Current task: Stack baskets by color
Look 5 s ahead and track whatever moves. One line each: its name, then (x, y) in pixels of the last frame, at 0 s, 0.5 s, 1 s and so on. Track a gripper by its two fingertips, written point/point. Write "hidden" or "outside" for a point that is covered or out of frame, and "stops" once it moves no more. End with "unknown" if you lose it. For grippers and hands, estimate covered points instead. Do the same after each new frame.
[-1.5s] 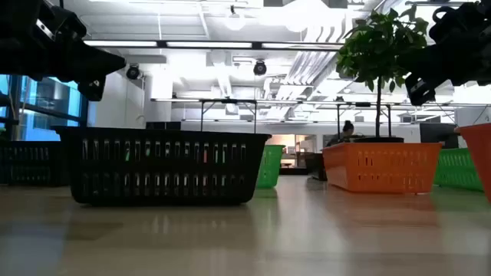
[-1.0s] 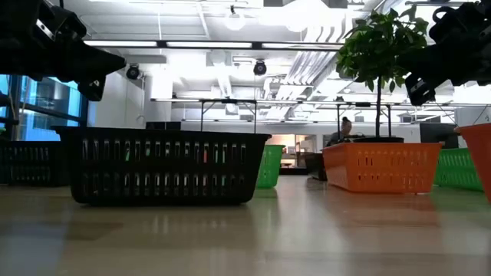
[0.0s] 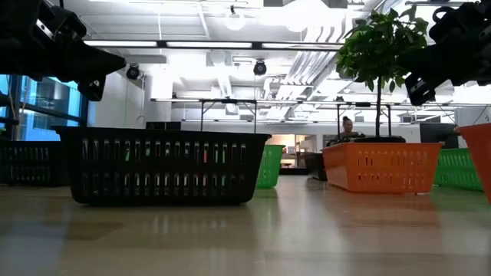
robot's left gripper: (125, 64)/(125, 64) (125, 64)/(125, 64) (125, 64)/(125, 64) (125, 64)/(125, 64) (125, 64)/(125, 64) (125, 64)/(125, 64) (126, 42)/(126, 42) (125, 14)/(125, 14) outside outside outside
robot's right gripper: (397, 64)/(397, 64) (397, 64)/(397, 64) (397, 64)/(397, 64) (397, 30)/(397, 30) outside outside (358, 7)/(358, 7) (351, 3)/(351, 3) outside stops

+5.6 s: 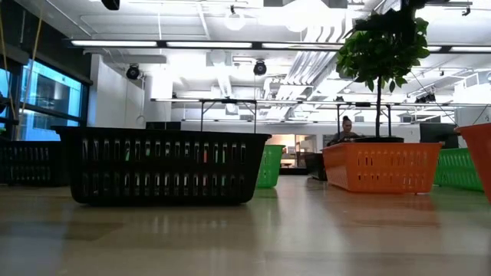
green plastic basket: (466, 169) (466, 169) (466, 169) (466, 169) (466, 169) (466, 166) (444, 135) (383, 90) (310, 78) (286, 92) (268, 117)
green plastic basket: (250, 166) (250, 166) (250, 166) (250, 166) (250, 166) (250, 166) (250, 166) (250, 166) (250, 166) (255, 166) (267, 166)
robot's right gripper: outside/(354, 28) (374, 62)/(393, 78) (423, 137)/(450, 136) (431, 162)/(458, 162) (435, 161)/(446, 161) (439, 161)/(440, 161) (417, 126)/(417, 126) (358, 65)/(358, 65) (277, 56)/(277, 56) (252, 72)/(252, 72) (235, 101)/(235, 101)

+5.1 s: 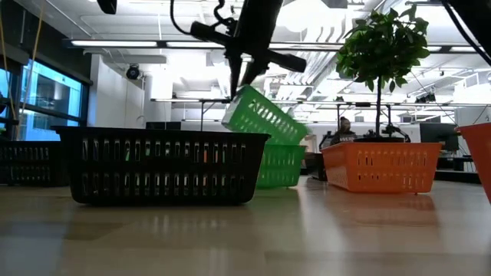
green plastic basket: (265, 122) (277, 118) (289, 114) (291, 114) (291, 123) (294, 140) (297, 159) stops
green plastic basket: (269, 166) (279, 166) (289, 166) (293, 166) stops
orange plastic basket: (381, 167) (385, 167) (390, 167) (391, 167) (394, 167) stops
robot's right gripper: (235, 102)/(235, 102) (245, 108)/(245, 108) (252, 98)/(252, 98) (256, 93)/(256, 93) (254, 113)/(254, 113) (255, 113)/(259, 113) (262, 103)/(278, 103) (326, 89)/(335, 94) (306, 39)/(312, 60) (305, 14)/(304, 35) (304, 13)/(304, 33)

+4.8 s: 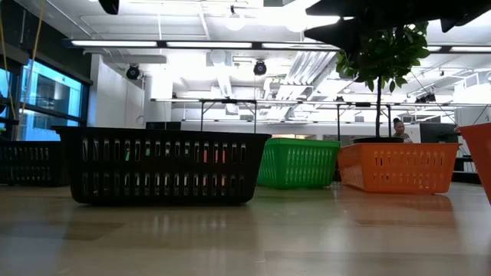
green plastic basket: (153, 165) (153, 165) (153, 165) (153, 165) (153, 165) (153, 165) (153, 165) (157, 126) (167, 46) (173, 16) (185, 21)
robot's left gripper: outside outside outside (157, 33)/(161, 23) (141, 108)/(155, 106) (141, 154)/(158, 155) (147, 163)/(154, 164) (157, 128)/(157, 128) (167, 40)/(167, 40) outside outside
robot's right gripper: (304, 14)/(303, 33) (304, 13)/(304, 33) (303, 3)/(302, 24) (302, 0)/(303, 20) (302, 1)/(303, 21) (302, 3)/(303, 23) (302, 6)/(303, 26) (302, 6)/(303, 26) outside/(303, 13) outside/(303, 12) outside

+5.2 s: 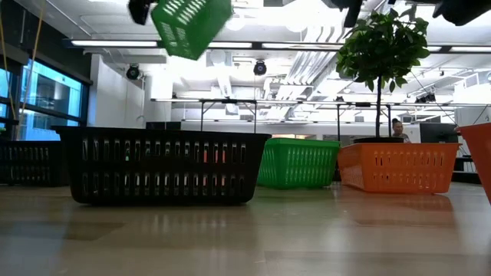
green plastic basket: (192, 23) (234, 66) (275, 109) (283, 128) (282, 141) (285, 146) (289, 150) (293, 154) stops
robot's left gripper: outside (242, 55)/(242, 55) (255, 111)/(255, 111) (248, 129)/(248, 129) (256, 124)/(248, 129) (249, 78)/(238, 84) outside outside outside outside outside
robot's right gripper: outside outside outside outside outside outside outside outside outside outside/(303, 5) outside/(303, 6)

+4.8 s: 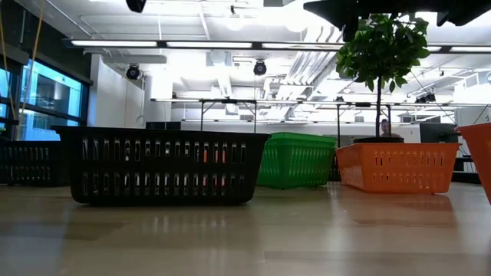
green plastic basket: hidden hidden hidden hidden hidden hidden (190, 0) (195, 0) (209, 1) (239, 21) (276, 53)
robot's left gripper: outside outside outside outside outside outside outside outside outside (228, 14)/(228, 14) (243, 64)/(243, 64)
robot's right gripper: outside/(303, 6) outside/(302, 7) outside/(303, 15) outside/(303, 16) outside/(304, 7) outside outside outside outside outside outside

